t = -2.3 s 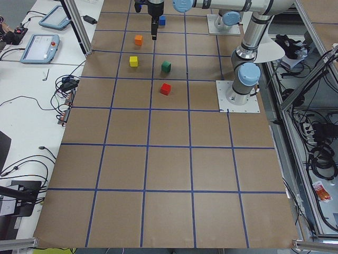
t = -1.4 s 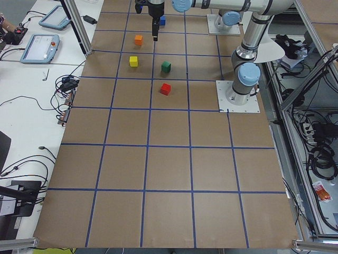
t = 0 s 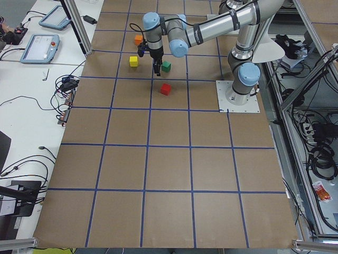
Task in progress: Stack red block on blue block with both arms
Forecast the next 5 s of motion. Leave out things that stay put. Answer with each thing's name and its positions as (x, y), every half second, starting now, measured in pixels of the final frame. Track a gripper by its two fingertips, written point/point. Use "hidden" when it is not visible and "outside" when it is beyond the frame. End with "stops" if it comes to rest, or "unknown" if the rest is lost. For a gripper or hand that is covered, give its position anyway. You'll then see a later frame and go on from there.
red block: (165, 89) (165, 88) (164, 87) (162, 81) (156, 61) (153, 47) stops
robot's left gripper: (159, 75)/(161, 65) (165, 90)/(167, 80) (167, 93)/(169, 86) (162, 87)/(164, 81) (157, 65)/(158, 59) (156, 51)/(156, 45) (158, 50)/(158, 45) (158, 51)/(157, 42) (151, 46)/(151, 36) (153, 44)/(156, 35) (158, 39)/(162, 28)
robot's right gripper: outside outside outside outside outside outside outside outside outside (165, 0)/outside (157, 20)/(162, 13)

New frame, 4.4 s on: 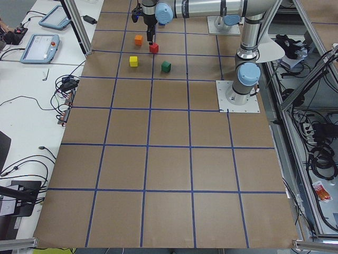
robot's left gripper: (152, 45)/(154, 35) (158, 40)/(162, 30) stops
robot's right gripper: outside (158, 15)/(162, 8) (155, 30)/(161, 23) (156, 41)/(161, 34) (155, 46)/(160, 40) (155, 49)/(160, 42) (155, 51)/(160, 44) (155, 51)/(158, 46) (152, 45)/(155, 41) (153, 27)/(155, 23) (161, 16)/(162, 12)

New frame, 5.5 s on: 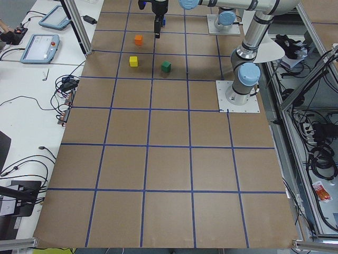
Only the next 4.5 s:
robot's right gripper: (164, 12)/(164, 8) (165, 14)/(164, 10) (165, 16)/(164, 12) (165, 16)/(164, 12) (165, 17)/(164, 12) (167, 9)/(166, 2) outside outside outside outside

